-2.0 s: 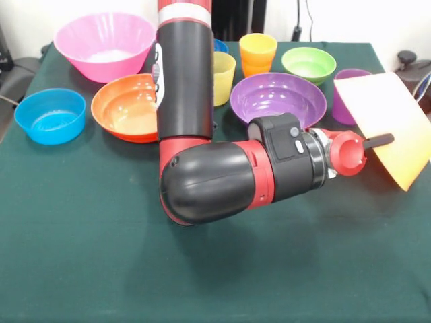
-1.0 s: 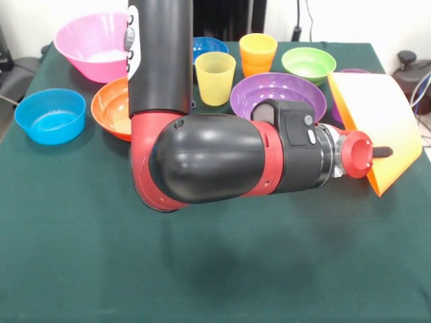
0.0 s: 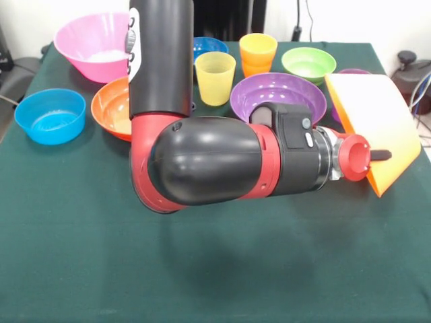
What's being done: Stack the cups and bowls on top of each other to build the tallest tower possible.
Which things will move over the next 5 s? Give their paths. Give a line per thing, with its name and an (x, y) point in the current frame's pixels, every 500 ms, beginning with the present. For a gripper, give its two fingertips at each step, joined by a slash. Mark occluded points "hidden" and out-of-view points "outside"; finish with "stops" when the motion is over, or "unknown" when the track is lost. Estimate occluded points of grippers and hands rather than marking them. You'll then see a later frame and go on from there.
large orange bowl: (374, 129) (371, 128) (369, 123) (381, 127) (391, 127) (390, 131) (388, 132) (382, 139) (376, 150) (371, 159) (369, 166)
robot gripper: (391, 155)/(387, 155) (391, 155)/(387, 155) (391, 141)/(386, 141) (403, 133)/(398, 135) (417, 129)/(411, 131) (430, 127)/(398, 127) (429, 133)/(396, 131) (417, 157)/(384, 152) (401, 185)/(370, 176) (388, 204)/(358, 193) (387, 215)/(355, 204)

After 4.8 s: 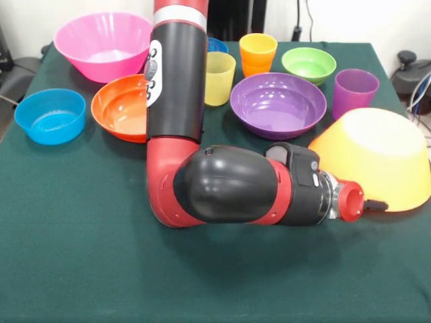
large orange bowl: (370, 159) (368, 175) (355, 206) (334, 231) (323, 240) (321, 241) (321, 241) (323, 239) (329, 233) (345, 216) (344, 214)
robot gripper: (388, 207)/(358, 195) (385, 228)/(352, 216) (371, 271)/(333, 263) (342, 304)/(300, 299) (315, 294)/(271, 290) (307, 264)/(261, 264) (330, 245)/(284, 247) (359, 236)/(314, 238) (377, 227)/(333, 227) (397, 211)/(353, 209) (390, 211)/(345, 208)

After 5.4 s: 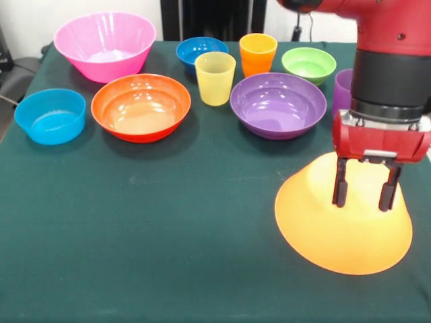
large orange bowl: (343, 213) (343, 213) (343, 213) (343, 213) (343, 213) (343, 213) (343, 213) (344, 217) (346, 226) (348, 233) (346, 232)
robot gripper: (385, 211)/(339, 207) (415, 169)/(361, 164) (416, 129)/(364, 123) (391, 121)/(345, 116) (374, 117)/(331, 113) (372, 121)/(331, 116) (372, 136)/(335, 131) (364, 153)/(330, 148) (364, 166)/(330, 160) (365, 170)/(330, 164) (359, 166)/(323, 159)

